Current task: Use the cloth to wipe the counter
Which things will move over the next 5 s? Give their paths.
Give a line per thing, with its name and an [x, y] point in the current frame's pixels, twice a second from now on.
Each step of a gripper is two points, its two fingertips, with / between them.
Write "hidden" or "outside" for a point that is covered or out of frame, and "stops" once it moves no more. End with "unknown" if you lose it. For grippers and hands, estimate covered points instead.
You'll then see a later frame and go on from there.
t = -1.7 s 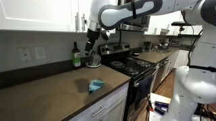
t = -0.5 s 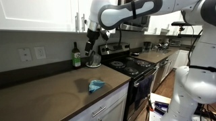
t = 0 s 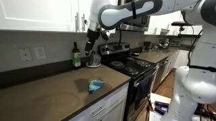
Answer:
gripper: [91, 50]/[87, 55] [91, 50]/[87, 55] [91, 50]/[87, 55] [91, 50]/[87, 55] [97, 57]/[92, 63] [99, 60]/[94, 66] [100, 62]/[95, 67] [100, 64]/[95, 70] [95, 72]/[89, 77] [95, 78]/[88, 83] [97, 77]/[91, 82]

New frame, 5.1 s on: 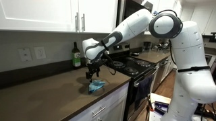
blue cloth: [96, 86] [96, 86] [96, 86] [96, 86] [97, 86] [96, 86] [93, 89] [89, 91] [84, 92] [77, 92] [75, 89]
gripper: [98, 77]/[91, 82] [98, 77]/[92, 82] [98, 80]/[92, 85] [98, 83]/[95, 86] [97, 84]/[97, 85] [97, 85]/[97, 85] [94, 87]/[94, 88] [90, 90]/[90, 90] [85, 90]/[85, 91] [78, 90]/[78, 91] [72, 89]/[71, 89]

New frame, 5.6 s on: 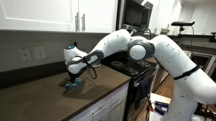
blue cloth: [73, 84] [81, 78] [89, 75] [96, 75] [101, 76] [102, 79] [101, 82] [98, 85] [94, 89] [89, 92] [84, 94]
gripper: [74, 82]/[74, 82] [82, 76]/[82, 76] [90, 74]/[90, 74] [98, 74]/[98, 74] [103, 76]/[103, 76] [104, 78]/[104, 78] [103, 81]/[103, 82] [100, 84]/[100, 84] [96, 87]/[95, 88] [91, 90]/[90, 91] [85, 92]/[85, 93]

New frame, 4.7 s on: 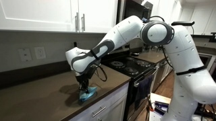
blue cloth: [87, 94] [82, 93] [81, 87] [86, 80] [93, 75] [98, 74] [97, 77] [95, 80] [92, 83] [87, 87] [82, 89]
gripper: [88, 92]/[88, 92] [82, 91]/[82, 92] [81, 86]/[81, 86] [86, 79]/[86, 79] [95, 74]/[94, 75] [100, 74]/[100, 75] [101, 76]/[101, 76] [98, 79]/[98, 79] [93, 82]/[93, 83] [87, 86]/[87, 87] [83, 89]/[82, 89]

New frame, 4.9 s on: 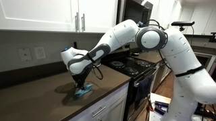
blue cloth: [83, 90] [79, 88] [76, 85] [80, 82] [84, 78] [89, 75] [94, 74] [101, 74] [104, 75] [101, 79] [96, 83]
gripper: [84, 89]/[83, 89] [80, 89]/[80, 89] [77, 84]/[76, 84] [80, 81]/[80, 81] [86, 77]/[85, 77] [91, 74]/[91, 74] [97, 73]/[96, 73] [103, 74]/[102, 74] [106, 74]/[105, 75] [103, 79]/[103, 79] [98, 82]/[98, 83]

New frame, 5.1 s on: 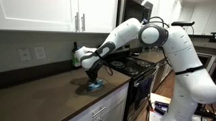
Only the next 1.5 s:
blue cloth: [95, 84] [90, 87] [88, 89] [88, 90]
gripper: [97, 83]/[96, 83] [91, 86]/[91, 86] [90, 86]/[89, 88] [90, 82]/[86, 87]

